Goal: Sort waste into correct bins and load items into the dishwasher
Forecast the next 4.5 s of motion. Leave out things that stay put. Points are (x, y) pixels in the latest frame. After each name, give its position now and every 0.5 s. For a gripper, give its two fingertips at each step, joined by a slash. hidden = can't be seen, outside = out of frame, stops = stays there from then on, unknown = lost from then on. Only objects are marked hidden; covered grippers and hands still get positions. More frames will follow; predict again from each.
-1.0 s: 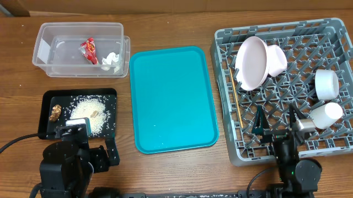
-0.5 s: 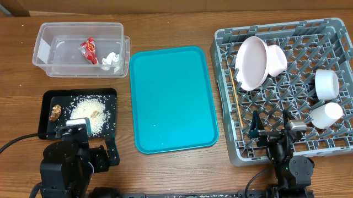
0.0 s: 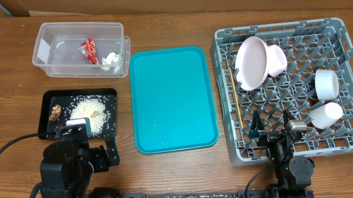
robot's left gripper: (78, 140)/(113, 135) (78, 140)/(113, 135) (78, 140)/(113, 135) (92, 127)/(122, 123) (94, 111)/(124, 110) (103, 116)/(132, 118) stops

